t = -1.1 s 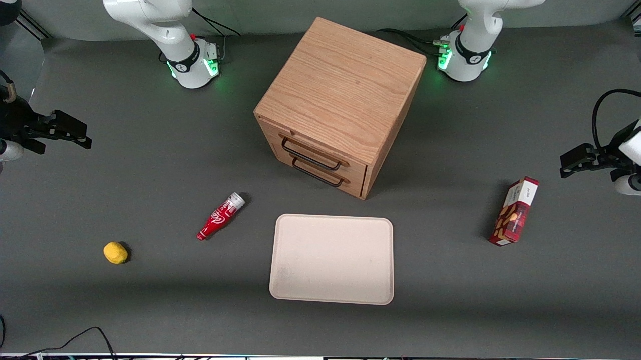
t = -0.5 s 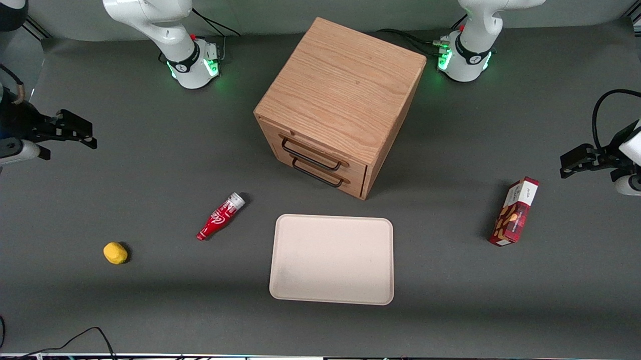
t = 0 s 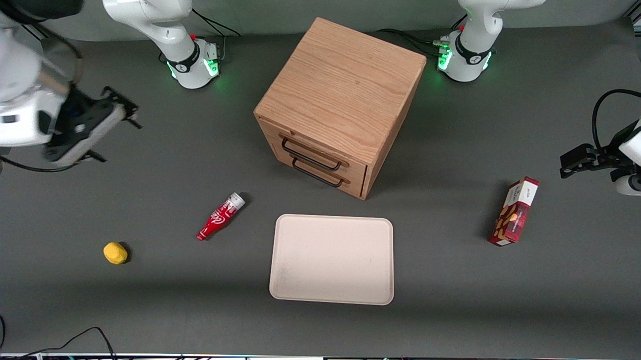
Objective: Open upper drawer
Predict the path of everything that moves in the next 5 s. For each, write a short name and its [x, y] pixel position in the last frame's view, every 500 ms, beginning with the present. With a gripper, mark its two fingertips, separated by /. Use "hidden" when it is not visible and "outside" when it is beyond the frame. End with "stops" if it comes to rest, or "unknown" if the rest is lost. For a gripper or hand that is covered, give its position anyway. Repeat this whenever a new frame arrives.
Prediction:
wooden upper drawer with black handle: [329, 121] [329, 121] [329, 121] [329, 121] [329, 121] [329, 121] [328, 122] [318, 141] [305, 164] [298, 177] [298, 177]
gripper: [105, 158]/[137, 128] [188, 161]/[209, 127] [246, 175]/[264, 143] [275, 185]/[292, 155] [291, 184]/[306, 155] [297, 185]/[312, 156] [298, 190]/[312, 161] [281, 208]/[298, 180] [258, 233]/[276, 205] [245, 247]/[266, 218] [205, 204]/[236, 176]

